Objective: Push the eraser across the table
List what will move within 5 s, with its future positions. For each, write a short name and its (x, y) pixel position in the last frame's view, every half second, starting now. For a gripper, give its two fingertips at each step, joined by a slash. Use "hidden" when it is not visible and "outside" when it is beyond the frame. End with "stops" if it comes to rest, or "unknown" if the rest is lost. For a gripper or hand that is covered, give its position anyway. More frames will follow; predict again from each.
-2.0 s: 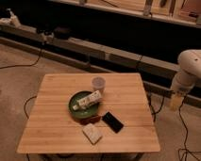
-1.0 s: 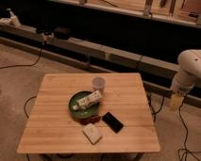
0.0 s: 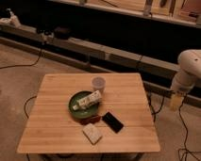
robot's right gripper: (173, 111)/(173, 92) (164, 105)/(163, 88) (142, 98)/(139, 91) (139, 99)/(136, 92) (127, 103)/(124, 95) (111, 118)/(108, 110) (111, 122)/(107, 114) (111, 129)/(107, 121) (108, 131)/(104, 124) (110, 134)/(106, 128) (109, 133)/(105, 126)

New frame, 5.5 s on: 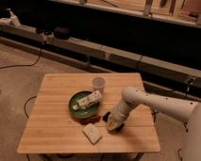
black rectangular eraser: (113, 122) (116, 120) (119, 117) (123, 115) (128, 110) (128, 107) (127, 104) (126, 101) (125, 98) (123, 95) (120, 93)
robot's right gripper: (111, 131)/(107, 125) (114, 129)/(110, 123) (117, 128)/(113, 122) (122, 126)/(119, 120) (129, 122)/(126, 116) (131, 118)/(129, 112) (130, 112)/(129, 106) (130, 110)/(129, 104) (132, 105)/(132, 99) (130, 100)/(130, 94) (125, 100)/(125, 94)

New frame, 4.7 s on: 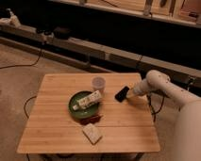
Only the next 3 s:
black rectangular eraser: (122, 94) (118, 92) (117, 91) (116, 89) (115, 88) (115, 86) (116, 86)
robot's right gripper: (128, 99)/(128, 93) (123, 99)/(124, 93) (121, 97)/(122, 91) (118, 97)/(118, 91) (119, 96)/(120, 91) (121, 94)/(122, 89) (120, 96)/(122, 86)

